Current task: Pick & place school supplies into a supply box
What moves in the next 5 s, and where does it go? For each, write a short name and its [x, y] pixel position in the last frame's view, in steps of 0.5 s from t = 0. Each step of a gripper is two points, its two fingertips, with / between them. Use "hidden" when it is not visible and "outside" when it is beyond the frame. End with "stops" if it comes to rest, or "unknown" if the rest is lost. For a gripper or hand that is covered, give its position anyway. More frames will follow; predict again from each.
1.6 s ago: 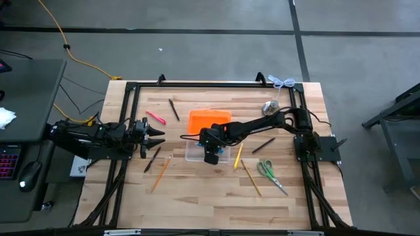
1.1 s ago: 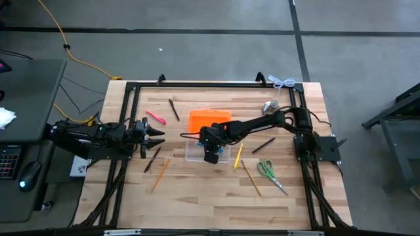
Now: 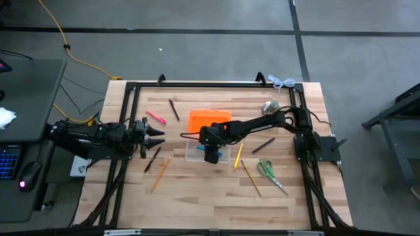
robot's right gripper: [206, 149]/[207, 145] [205, 147]/[206, 143] [214, 145]/[216, 141] [223, 150]/[225, 145] [231, 154]/[233, 150] [236, 158]/[237, 153] [237, 156]/[238, 151] [241, 154]/[243, 149] [244, 150]/[247, 146] [251, 144]/[254, 141] [264, 141]/[268, 140]

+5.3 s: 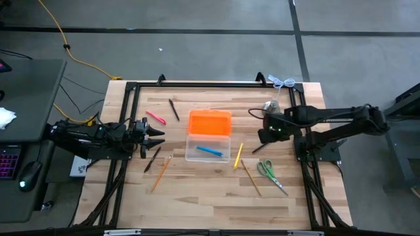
robot's right gripper: [269, 141]/[273, 140] [260, 144]/[264, 145] [256, 141]/[260, 141] [255, 141]/[258, 139] [256, 149]/[256, 144] [255, 149]/[255, 145] [247, 150]/[247, 146] [240, 155]/[239, 151] stops

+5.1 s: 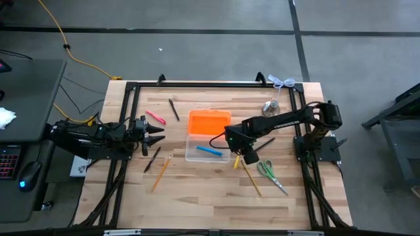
blue marker: [209, 151] [209, 151] [209, 151] [208, 150] [202, 144] stops
yellow marker: [238, 155] [238, 155] [238, 155] [236, 155] [234, 152] [235, 153] [238, 154] [231, 150] [212, 144] [197, 133] [182, 121]
clear supply box with orange lid: [209, 136] [209, 136] [209, 136] [208, 135] [202, 129] stops
robot's right gripper: [241, 153]/[239, 148] [241, 152]/[239, 148] [240, 152]/[239, 148] [240, 152]/[239, 148] [240, 151]/[239, 149] [242, 150]/[242, 150] [247, 149]/[247, 149] [237, 146]/[237, 146] [220, 143]/[220, 143] [200, 141]/[200, 141] [188, 128]/[188, 128]

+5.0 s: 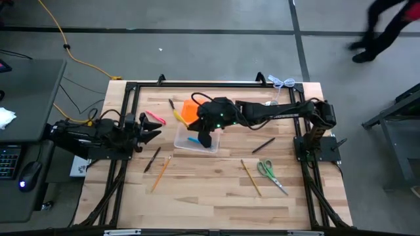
yellow marker: [182, 121] [176, 119] [171, 119] stops
robot's left gripper: [162, 125]/[161, 132] [160, 120]/[159, 126] [163, 120]/[162, 126] [166, 120]/[165, 126] [173, 121]/[172, 128] [178, 123]/[177, 130] [172, 125]/[172, 131] [168, 119]/[169, 125] [173, 120]/[173, 126] [173, 119]/[174, 125] [176, 119]/[177, 124]
robot's right gripper: [188, 128]/[188, 128] [178, 127]/[178, 127] [174, 127]/[174, 127] [174, 127]/[174, 127] [174, 126]/[174, 126] [175, 128]/[175, 128] stops

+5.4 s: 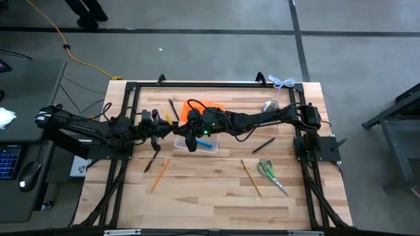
yellow marker: [171, 123] [171, 124] [171, 123] [170, 122] [169, 123] [170, 125] [173, 125] [186, 124] [194, 125] hidden hidden
robot's left gripper: [178, 125]/[179, 126] [179, 125]/[179, 126] [178, 124]/[179, 124] [177, 121]/[177, 122] [175, 125]/[176, 126] [175, 127]/[175, 128] [177, 124]/[177, 125] [189, 123]/[189, 124] [194, 126]/[194, 127] [193, 131]/[193, 133] [189, 134]/[189, 135]
robot's right gripper: [174, 132]/[174, 132] [174, 132]/[174, 132] [174, 132]/[174, 130] [179, 137]/[180, 136] [183, 132]/[183, 131] [185, 113]/[185, 113] [182, 90]/[183, 90] [189, 75]/[189, 75] [196, 72]/[196, 72] [199, 68]/[199, 68] [200, 69]/[200, 69]

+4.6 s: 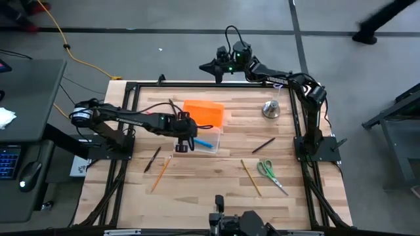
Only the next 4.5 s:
robot's right gripper: [200, 68]/[200, 68] [200, 69]/[200, 69] [202, 72]/[202, 72] [212, 72]/[212, 72] [223, 79]/[223, 79] [240, 82]/[241, 82] [253, 97]/[253, 97] [252, 103]/[252, 103] stops

